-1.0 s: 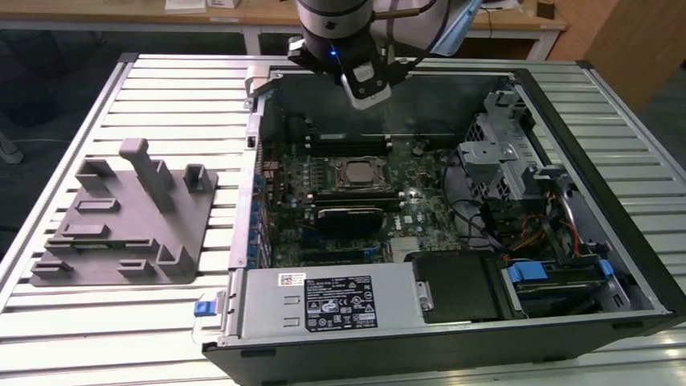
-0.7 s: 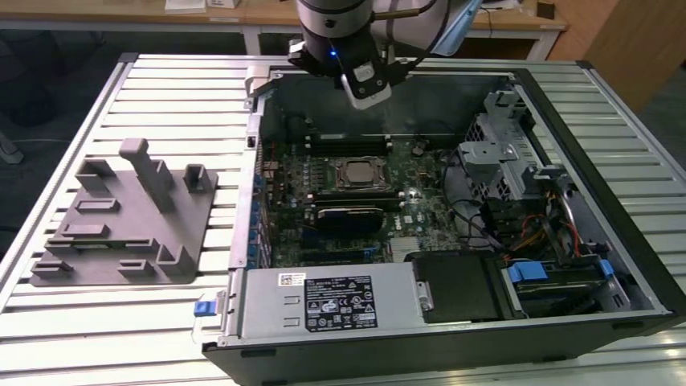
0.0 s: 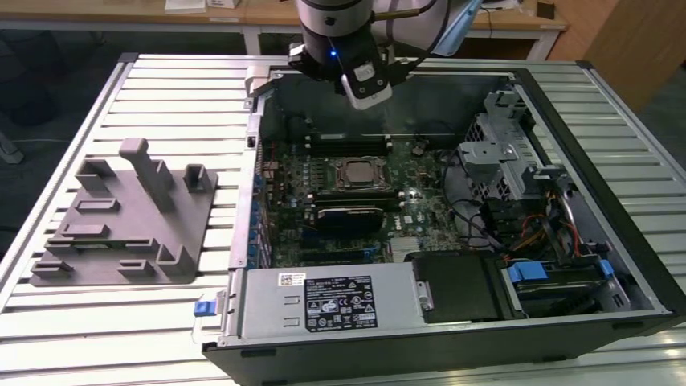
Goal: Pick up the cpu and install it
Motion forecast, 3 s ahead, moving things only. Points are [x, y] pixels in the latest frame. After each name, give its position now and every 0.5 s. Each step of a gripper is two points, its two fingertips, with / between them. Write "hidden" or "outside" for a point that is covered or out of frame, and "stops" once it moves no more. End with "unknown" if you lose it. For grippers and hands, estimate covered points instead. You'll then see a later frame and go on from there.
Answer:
gripper: [341, 88]/[340, 88] [341, 88]/[340, 88] [341, 94]/[341, 94] [341, 97]/[341, 97] [342, 103]/[341, 103] [342, 109]/[341, 109] [343, 111]/[342, 111]

